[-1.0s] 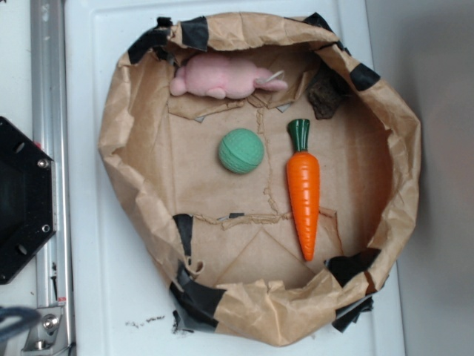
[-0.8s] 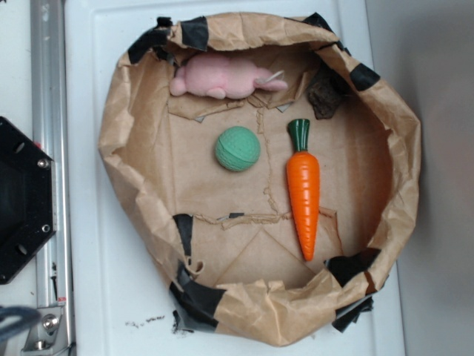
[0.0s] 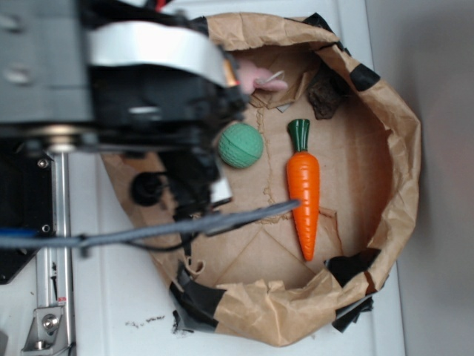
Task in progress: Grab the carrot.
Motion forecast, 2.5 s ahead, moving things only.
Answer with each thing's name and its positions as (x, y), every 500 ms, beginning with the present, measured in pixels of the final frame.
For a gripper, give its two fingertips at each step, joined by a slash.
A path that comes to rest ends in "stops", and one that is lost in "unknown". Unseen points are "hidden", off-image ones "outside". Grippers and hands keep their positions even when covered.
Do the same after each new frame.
orange toy carrot: (303, 187) (303, 187) (303, 187) (297, 192) (279, 211) (274, 205)
robot's right gripper: (182, 97)/(205, 185) (263, 124)/(313, 179) (278, 160)/(332, 204) (281, 179)/(330, 221) (269, 197)/(303, 238) (271, 199)/(295, 249)

